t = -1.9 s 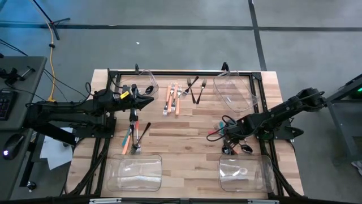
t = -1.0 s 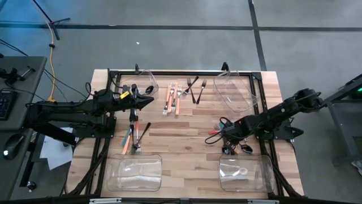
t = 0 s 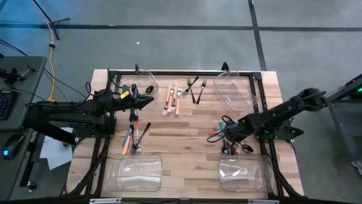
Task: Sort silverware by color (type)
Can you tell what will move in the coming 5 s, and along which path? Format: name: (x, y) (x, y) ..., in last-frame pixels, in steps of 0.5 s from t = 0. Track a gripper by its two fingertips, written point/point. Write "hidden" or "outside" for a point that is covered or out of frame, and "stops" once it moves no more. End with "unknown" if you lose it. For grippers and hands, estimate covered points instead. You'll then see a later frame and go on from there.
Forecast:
teal-handled spoon: (233, 138) (226, 132) (201, 117) (191, 108) (191, 107) (191, 107) (191, 107) (191, 106) (184, 103) (167, 98) (161, 99)
robot's left gripper: (154, 98)/(154, 98) (154, 98)/(154, 98) (154, 96)/(154, 96) (166, 99)/(166, 99) (167, 98)/(167, 98) (179, 105)/(179, 110) (195, 106)/(195, 113) (195, 108)/(195, 108) (189, 106)/(189, 106) (168, 101)/(168, 101) (163, 99)/(163, 99)
robot's right gripper: (234, 139)/(234, 139) (226, 127)/(226, 127) (195, 115)/(195, 115) (190, 103)/(190, 103) (190, 103)/(190, 103) (190, 103)/(190, 103) (190, 103)/(190, 103) (190, 103)/(190, 103) (195, 104)/(196, 99) (212, 107)/(212, 98) (211, 105)/(211, 96)

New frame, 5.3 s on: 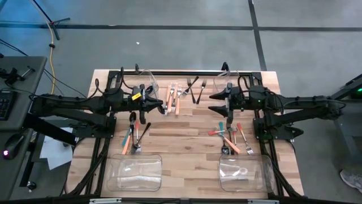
teal-handled spoon: (157, 99) (157, 99) (156, 98) (148, 77) (135, 80) (134, 88) (135, 91) (139, 95) stops
robot's left gripper: (163, 102)/(163, 102) (163, 102)/(163, 102) (162, 99)/(162, 99) (146, 75)/(146, 75) (132, 86)/(132, 87) (133, 94)/(133, 94) (133, 96)/(133, 96) (134, 96)/(135, 98) (135, 89)/(138, 93) (134, 78)/(137, 82) (146, 76)/(149, 79)
robot's right gripper: (208, 107)/(209, 98) (208, 105)/(208, 105) (208, 106)/(208, 106) stops

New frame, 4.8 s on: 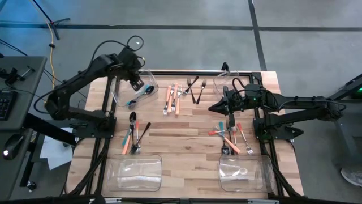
robot's left gripper: (135, 76)/(139, 80) (157, 86)/(158, 91) (159, 101)/(159, 104) (159, 103)/(159, 103) stops
robot's right gripper: (209, 109)/(209, 109) (208, 108)/(208, 108) (208, 107)/(208, 107) (208, 107)/(208, 107) (208, 107)/(208, 107) (213, 120)/(213, 120) (227, 134)/(231, 129) (228, 140)/(231, 135) stops

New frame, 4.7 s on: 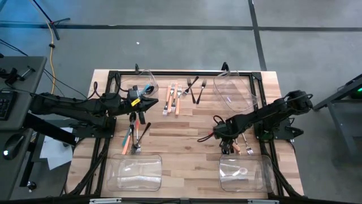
peach-handled fork: (230, 142) (230, 142) (230, 142) (230, 141) (230, 141) (230, 141) (230, 141) (230, 142) (230, 142) (225, 142) (217, 142)
robot's right gripper: (227, 140)/(230, 135) (227, 140)/(230, 136) (227, 141)/(230, 136) (228, 141)/(231, 135) (226, 142)/(228, 136) (226, 142)/(228, 136) (229, 142)/(231, 136) (230, 140)/(230, 138) (228, 142)/(228, 141) (230, 147)/(230, 146) (223, 147)/(223, 146)

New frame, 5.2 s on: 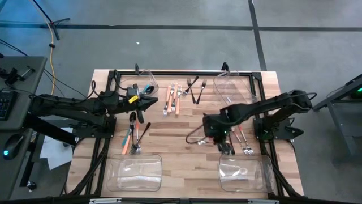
peach-handled fork: (214, 142) (209, 131) (203, 121) (198, 112) (192, 111) (185, 110) (180, 109) (180, 108) (179, 107) (171, 107) (162, 107)
robot's left gripper: (158, 99)/(158, 99) (154, 97)/(154, 97) (158, 98)/(158, 98) (159, 100)/(159, 100) (160, 99)/(160, 99) (173, 100)/(174, 106) (184, 101)/(184, 109) (184, 103)/(184, 104) (184, 103)/(184, 104) (173, 104)/(174, 104) (163, 102)/(163, 102)
robot's right gripper: (213, 142)/(213, 141) (207, 124)/(207, 123) (199, 112)/(199, 111) (199, 112)/(199, 111) (193, 112)/(193, 112) (181, 112)/(181, 111) (181, 111)/(181, 110) (181, 111)/(181, 110) (182, 114)/(182, 109) (200, 111)/(202, 102) (200, 107)/(201, 98)

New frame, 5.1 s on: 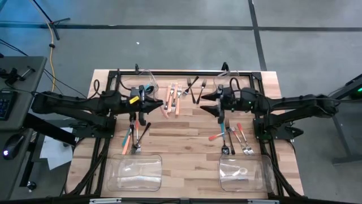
peach-handled fork: (160, 107) (153, 122) (147, 137) (133, 165) (134, 172) stops
robot's left gripper: (163, 102)/(163, 102) (163, 102)/(163, 103) (153, 137)/(153, 137) (139, 171)/(139, 171) (137, 173)/(137, 173) (137, 173)/(136, 174) (136, 173)/(136, 175) (137, 172)/(135, 177) (137, 171)/(135, 178) (134, 170)/(133, 177) (144, 136)/(144, 143)

